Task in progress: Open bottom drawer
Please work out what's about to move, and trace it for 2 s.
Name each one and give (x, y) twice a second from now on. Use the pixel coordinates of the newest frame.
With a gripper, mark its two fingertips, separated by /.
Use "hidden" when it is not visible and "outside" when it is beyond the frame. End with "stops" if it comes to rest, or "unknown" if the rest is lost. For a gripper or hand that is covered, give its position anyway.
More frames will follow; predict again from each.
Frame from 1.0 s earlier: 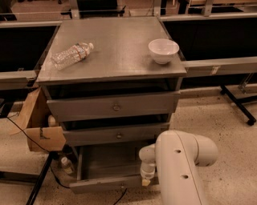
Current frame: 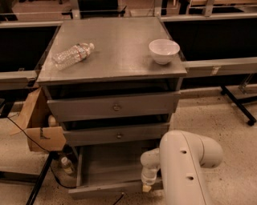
white robot gripper: (146, 191)/(145, 187) (146, 192)/(145, 187) (146, 194)/(145, 185) (146, 197)/(145, 181) (145, 200)/(145, 177)

